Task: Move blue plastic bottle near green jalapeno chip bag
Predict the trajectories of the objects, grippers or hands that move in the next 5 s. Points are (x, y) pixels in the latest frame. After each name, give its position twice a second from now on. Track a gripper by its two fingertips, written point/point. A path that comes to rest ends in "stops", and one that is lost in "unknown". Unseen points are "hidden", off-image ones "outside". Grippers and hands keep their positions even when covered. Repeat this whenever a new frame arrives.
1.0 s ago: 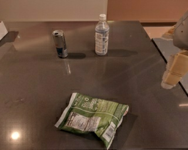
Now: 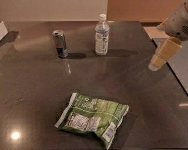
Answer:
clear plastic water bottle: (102, 36) (102, 36) (102, 36) (102, 36) (102, 36) (102, 36) (102, 36) (102, 36) (104, 35) (108, 35) (110, 41)
robot gripper: (152, 69)/(157, 28) (137, 59)/(146, 24) (124, 52)/(135, 21) (113, 47)/(125, 20) (104, 45)/(117, 21) (101, 44)/(113, 22) (99, 42)/(109, 23) (99, 37)/(104, 28) (101, 36)/(105, 28) (105, 37)/(110, 29) (108, 43)/(113, 34)

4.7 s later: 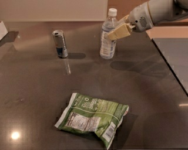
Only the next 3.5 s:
clear plastic water bottle: (109, 35) (111, 43) (113, 51) (113, 58) (112, 61) (111, 64) (109, 67) (109, 68)
robot gripper: (107, 37)/(111, 29) (109, 46)/(113, 36) (110, 54)/(115, 44) (111, 61)/(116, 50) (110, 65)/(115, 52) (109, 69)/(114, 55) (107, 72)/(113, 58) (107, 73)/(113, 59)

